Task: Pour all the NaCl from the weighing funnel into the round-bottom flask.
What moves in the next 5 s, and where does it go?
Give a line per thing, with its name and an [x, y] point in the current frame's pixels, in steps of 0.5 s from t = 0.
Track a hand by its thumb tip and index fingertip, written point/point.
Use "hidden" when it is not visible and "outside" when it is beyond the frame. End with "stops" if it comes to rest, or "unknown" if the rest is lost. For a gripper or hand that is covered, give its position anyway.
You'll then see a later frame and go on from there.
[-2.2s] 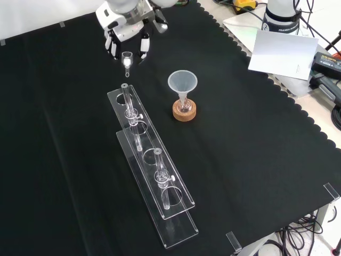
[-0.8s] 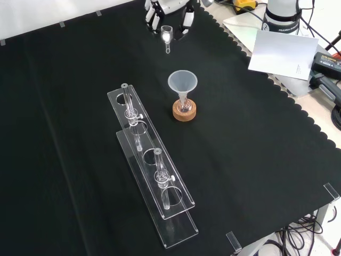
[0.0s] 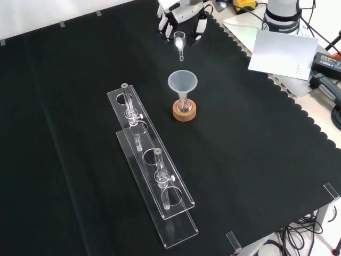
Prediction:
glass weighing funnel: [180, 44] [181, 49] [181, 51] [181, 53] [181, 54] [181, 54] [180, 49] [179, 45] [179, 52] [181, 55] [182, 57]
white five-fingered robot hand: [190, 42]/[170, 41] [191, 47]/[172, 46] [191, 50]/[172, 49] [191, 52]/[173, 51] [191, 52]/[172, 52] [190, 51]/[172, 52] [190, 46]/[172, 46] [189, 43]/[170, 42] [189, 48]/[171, 49] [189, 51]/[172, 53] [190, 53]/[174, 55]

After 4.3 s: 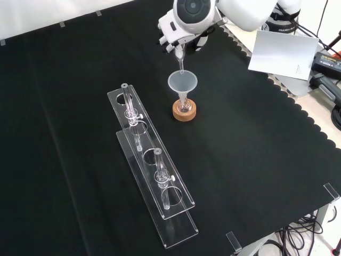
glass weighing funnel: [180, 54] [182, 56] [183, 59] [183, 60] [183, 61] [184, 62] [185, 63] [187, 64] [187, 64] [187, 63] [185, 57]
white five-fingered robot hand: [189, 51]/[172, 52] [190, 52]/[173, 54] [191, 54]/[174, 57] [190, 54]/[175, 58] [190, 54]/[176, 60] [190, 54]/[176, 61] [190, 55]/[178, 63] [191, 55]/[179, 65] [191, 55]/[180, 66] [191, 54]/[180, 65] [191, 50]/[177, 57]

